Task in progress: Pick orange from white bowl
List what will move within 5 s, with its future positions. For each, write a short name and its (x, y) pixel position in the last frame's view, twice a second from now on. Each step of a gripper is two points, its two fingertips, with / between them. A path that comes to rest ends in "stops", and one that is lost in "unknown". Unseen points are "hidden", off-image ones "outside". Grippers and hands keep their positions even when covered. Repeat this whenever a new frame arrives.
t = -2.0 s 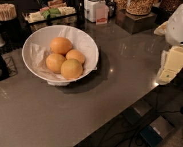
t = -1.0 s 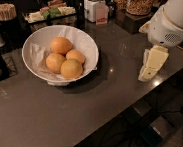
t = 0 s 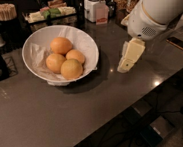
robot gripper: (121, 71)/(122, 23) (117, 69)/(120, 22) (113, 67)/(118, 22) (107, 65)/(116, 20) (98, 59)/(113, 16) (94, 60)/(111, 18) (81, 61)/(104, 24) (78, 61)/(102, 25) (70, 61)/(93, 29) (63, 61)/(87, 32) (61, 61)/(84, 32)

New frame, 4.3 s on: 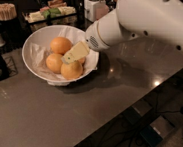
robot gripper: (64, 61)/(87, 32) (62, 61)/(85, 32) (60, 61)/(83, 32) (57, 61)/(80, 33) (55, 59)/(77, 34) (55, 60)/(77, 34) (55, 59)/(76, 34) (54, 57)/(74, 34) (54, 55)/(73, 33) (54, 53)/(72, 33) (54, 53)/(72, 34)

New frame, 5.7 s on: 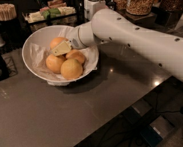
orange: (61, 46) (61, 46) (61, 46) (60, 46) (60, 46) (60, 46) (60, 46) (58, 45) (57, 41) (62, 37) (66, 36)
robot gripper: (53, 53)/(71, 34) (51, 53)/(69, 34) (48, 53)/(66, 34) (49, 52)/(65, 35) (50, 51)/(64, 36) (50, 51)/(63, 37) (51, 51)/(62, 38) (49, 50)/(61, 37) (48, 47)/(59, 34) (53, 43)/(64, 30) (58, 42)/(67, 27)

